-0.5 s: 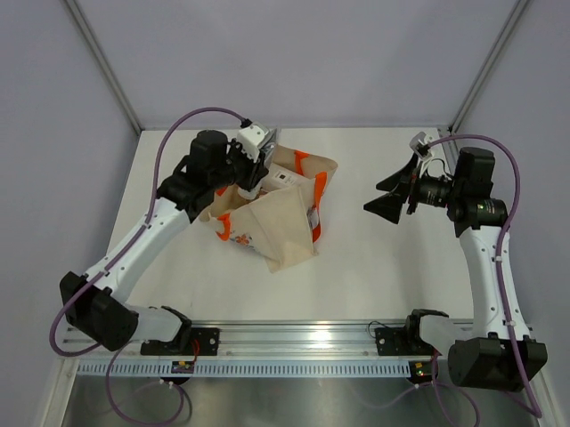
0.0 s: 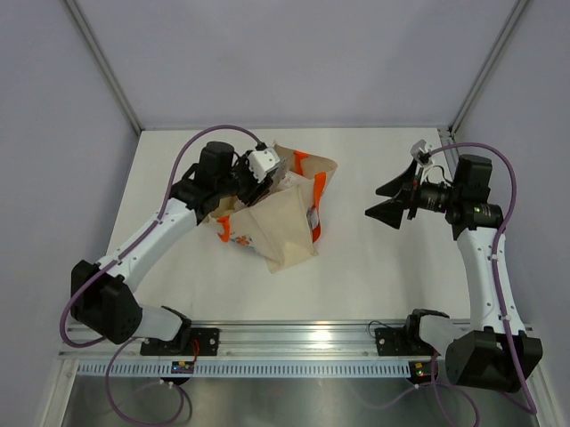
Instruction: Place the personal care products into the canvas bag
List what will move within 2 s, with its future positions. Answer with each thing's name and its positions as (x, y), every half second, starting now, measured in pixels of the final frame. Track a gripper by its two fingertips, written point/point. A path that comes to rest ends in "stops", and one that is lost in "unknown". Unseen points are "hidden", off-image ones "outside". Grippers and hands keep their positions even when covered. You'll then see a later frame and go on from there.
robot's left gripper: (260, 176)/(269, 190) (253, 161)/(273, 186) (193, 197)/(226, 209) (176, 212)/(211, 215) (175, 214)/(209, 216)
robot's right gripper: (366, 211)/(376, 191) (369, 209)/(380, 189) (395, 184)/(425, 177) (416, 180)/(449, 185) (418, 177)/(451, 183)

